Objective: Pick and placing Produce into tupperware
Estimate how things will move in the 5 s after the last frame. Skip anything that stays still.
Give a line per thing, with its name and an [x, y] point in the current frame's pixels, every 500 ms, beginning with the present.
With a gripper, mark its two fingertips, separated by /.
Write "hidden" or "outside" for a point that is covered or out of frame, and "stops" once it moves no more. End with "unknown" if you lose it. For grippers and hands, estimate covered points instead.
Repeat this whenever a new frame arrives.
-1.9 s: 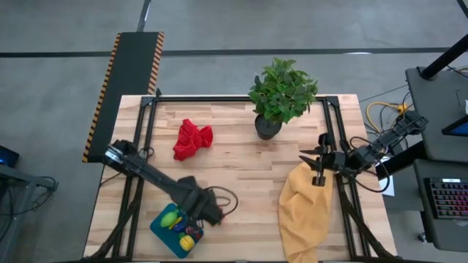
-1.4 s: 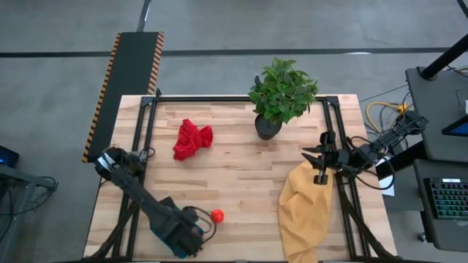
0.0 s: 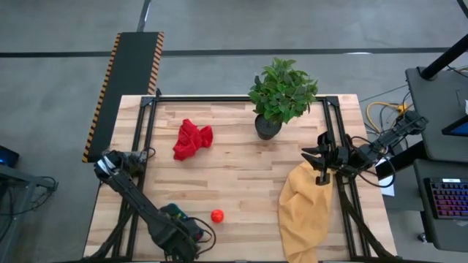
robot's left gripper: [171, 228]/[173, 245] [181, 218]/[183, 234] [196, 207]/[196, 223] [205, 199]/[205, 217] [215, 203]/[215, 224] [220, 203]/[220, 223] [219, 204]/[218, 223] [219, 205]/[219, 224] [219, 205]/[219, 221] [219, 207]/[218, 218] [215, 203]/[215, 216]

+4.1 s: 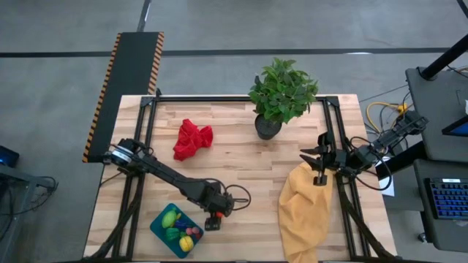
red toy tomato: [217, 215] hidden hidden hidden hidden hidden hidden [185, 226] stops
robot's left gripper: [219, 206]/[219, 220] [219, 206]/[218, 218] [212, 203]/[212, 216] [189, 210]/[191, 224] [178, 219]/[182, 232] [176, 215]/[182, 232] [195, 198]/[199, 213] [242, 170]/[246, 186] [261, 152]/[259, 169] [245, 139]/[244, 147] [199, 135]/[199, 135]

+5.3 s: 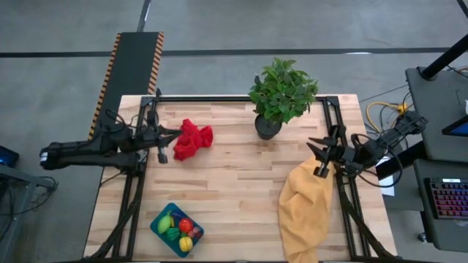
robot's left gripper: [187, 133]/[187, 133] [183, 140]/[183, 140] [184, 148]/[184, 148] [185, 149]/[185, 149] [185, 148]/[185, 148] [185, 148]/[185, 148] [185, 148]/[185, 148] [185, 149]/[185, 149] [186, 152]/[186, 152] stops
robot's right gripper: [306, 143]/[307, 140] [307, 137]/[308, 134] [306, 135]/[308, 132] [306, 135]/[307, 132] [295, 166]/[295, 165] [291, 156]/[291, 156] [295, 149]/[295, 149] [300, 152]/[300, 152] [296, 161]/[296, 161] stops

